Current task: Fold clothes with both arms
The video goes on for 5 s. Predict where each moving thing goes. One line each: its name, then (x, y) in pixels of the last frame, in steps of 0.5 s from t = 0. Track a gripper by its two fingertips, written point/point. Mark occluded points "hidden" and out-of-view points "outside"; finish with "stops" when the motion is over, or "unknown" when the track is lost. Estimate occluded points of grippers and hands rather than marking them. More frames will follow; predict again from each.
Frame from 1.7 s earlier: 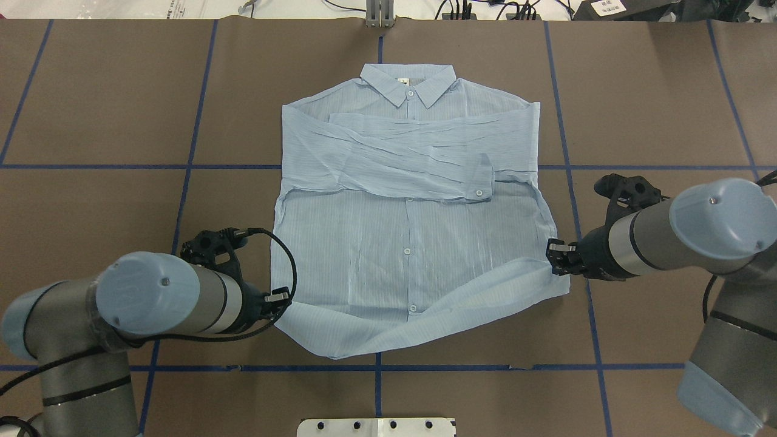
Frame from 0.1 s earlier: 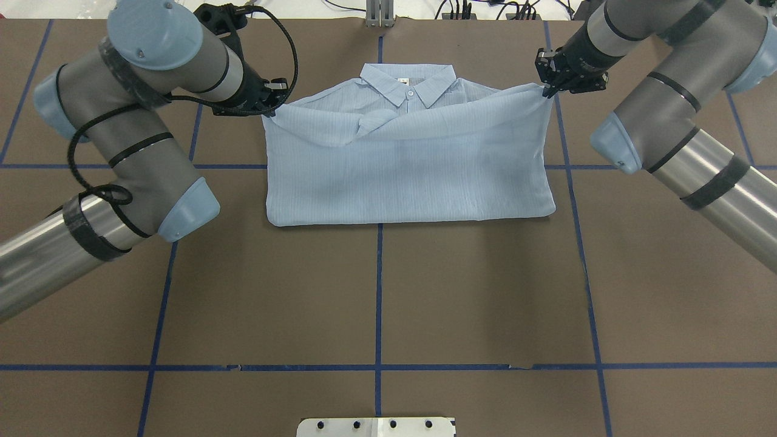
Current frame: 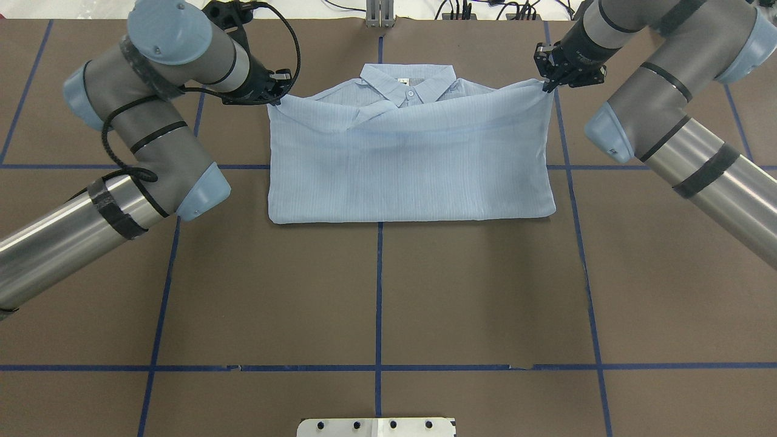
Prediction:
light blue collared shirt: (409, 152) (410, 150) (410, 148) (410, 149) (410, 149) (410, 149) (410, 149) (421, 159) (445, 185) (481, 251) (491, 298)
robot's left gripper: (276, 101)/(277, 100) (284, 96)/(284, 96) (282, 96)/(289, 94) (266, 99)/(301, 89) (263, 97)/(303, 85) (262, 99)/(302, 87) (259, 103)/(298, 90) (258, 105)/(297, 92) (256, 106)/(295, 93) (258, 117)/(297, 104) (270, 133)/(309, 120)
robot's right gripper: (545, 89)/(546, 89) (543, 88)/(544, 88) (532, 84)/(536, 85) (511, 84)/(547, 95) (518, 143)/(560, 154) (529, 185)/(569, 194) (527, 199)/(555, 204) (542, 202)/(542, 202) (581, 264)/(581, 264) (585, 407)/(586, 407) outside

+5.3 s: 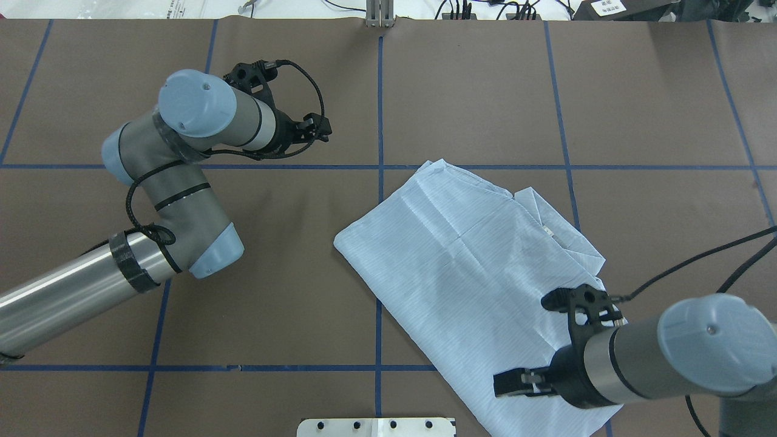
light blue collared shirt: (494, 300) (494, 300) (494, 300) (494, 300) (494, 300) (496, 300) (471, 286) (438, 255) (419, 220) (412, 210) (407, 203)
robot's left gripper: (286, 152)/(325, 139) (323, 235)/(362, 218) (334, 266)/(369, 252) (338, 258)/(365, 247) (337, 247)/(357, 238) (349, 242)/(357, 238) (334, 192)/(334, 192) (330, 131)/(330, 131) (339, 86)/(339, 85) (335, 78)/(336, 78) (326, 72)/(327, 72)
robot's right gripper: (501, 396)/(543, 395) (499, 295)/(549, 304) (502, 282)/(551, 291) (503, 280)/(552, 290) (504, 280)/(553, 290) (507, 275)/(556, 286) (512, 263)/(560, 275) (514, 252)/(562, 264) (513, 245)/(561, 257) (512, 242)/(560, 254) (508, 235)/(556, 248)

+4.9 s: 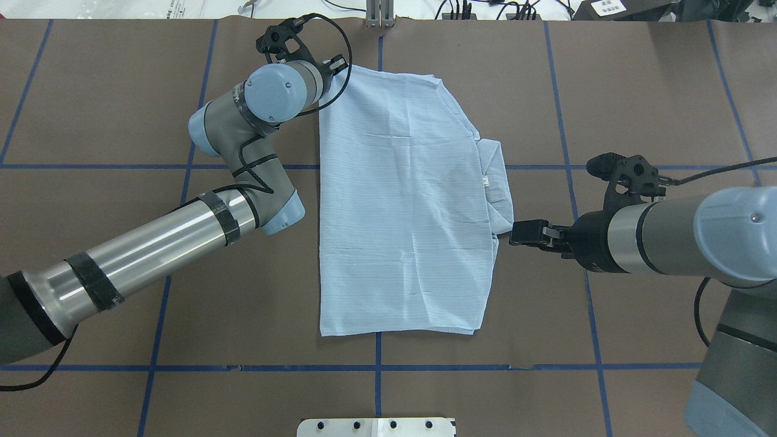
robot's left gripper: (328, 73)/(329, 73) (312, 79)/(337, 66) (301, 105)/(338, 91) (294, 169)/(335, 153) (307, 254)/(347, 232) (316, 294)/(355, 274) (319, 319)/(358, 300) (315, 326)/(353, 308) (318, 328)/(352, 312) (319, 329)/(351, 315) (326, 326)/(344, 318)

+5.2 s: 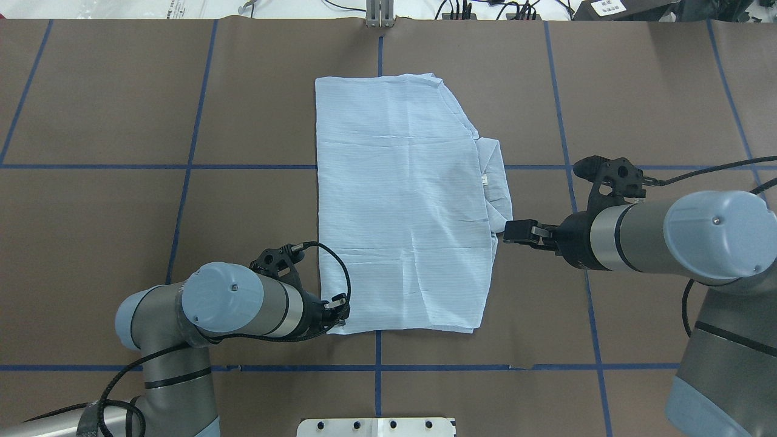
robot's right gripper: (506, 237)/(554, 248) (508, 238)/(555, 250) (489, 270)/(535, 285) (469, 298)/(513, 319) (437, 300)/(480, 327) (438, 307)/(478, 336) (443, 310)/(481, 339) (446, 311)/(484, 340) (447, 312)/(481, 339) (450, 318)/(468, 332) (453, 322)/(453, 323)

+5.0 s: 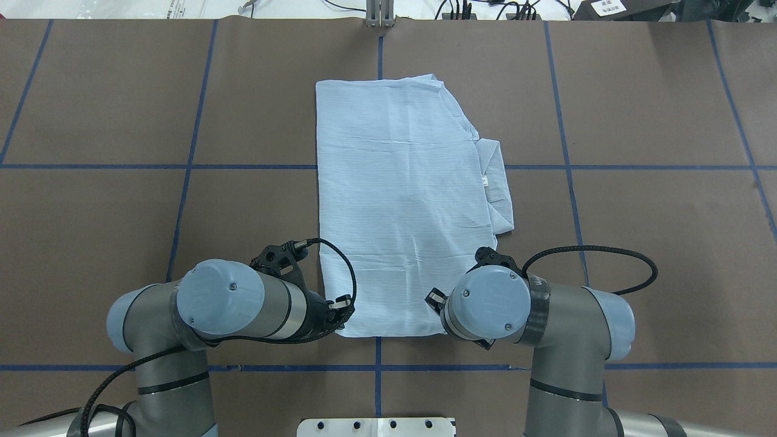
light blue collared shirt: (407, 208) (406, 216) (403, 248) (395, 284) (393, 259) (393, 242) (393, 232) (390, 224) (388, 218) stops
robot's left gripper: (340, 323)/(341, 323) (343, 324)/(344, 324) (342, 358)/(342, 358) (320, 392)/(321, 392) (320, 327)/(321, 327) (313, 228)/(313, 228) (313, 181)/(313, 181) (312, 176)/(313, 176) (318, 171)/(318, 171) (317, 170)/(318, 170) (308, 168)/(321, 161)
robot's right gripper: (452, 322)/(453, 322) (443, 322)/(443, 323) (437, 354)/(438, 354) (434, 384)/(434, 384) (436, 308)/(437, 308) (434, 243)/(435, 243) (430, 201)/(431, 202) (417, 165)/(417, 165) (411, 146)/(412, 146) (408, 148)/(409, 148) (404, 148)/(413, 152)

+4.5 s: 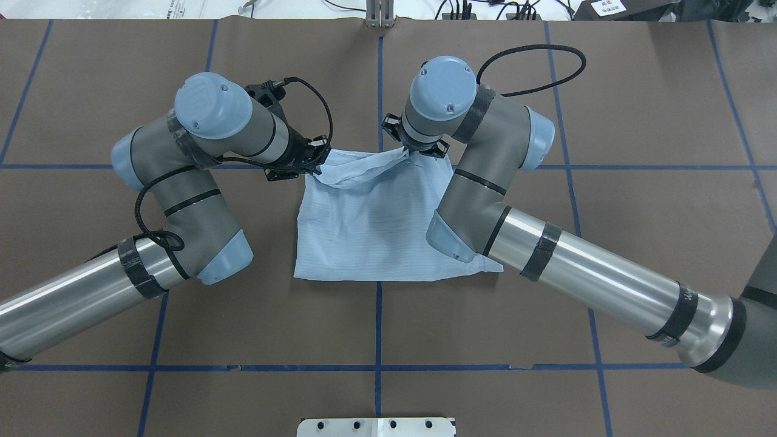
robot's left gripper: (317, 170)/(318, 170) (310, 169)/(321, 164) (273, 141)/(308, 120) (213, 119)/(253, 103) (81, 104)/(125, 105) outside outside outside outside stops
robot's right gripper: (408, 147)/(409, 148) (405, 149)/(411, 152) (407, 129)/(441, 147) (441, 106)/(482, 121) (571, 97)/(616, 94) (727, 139)/(769, 127) outside outside outside outside outside

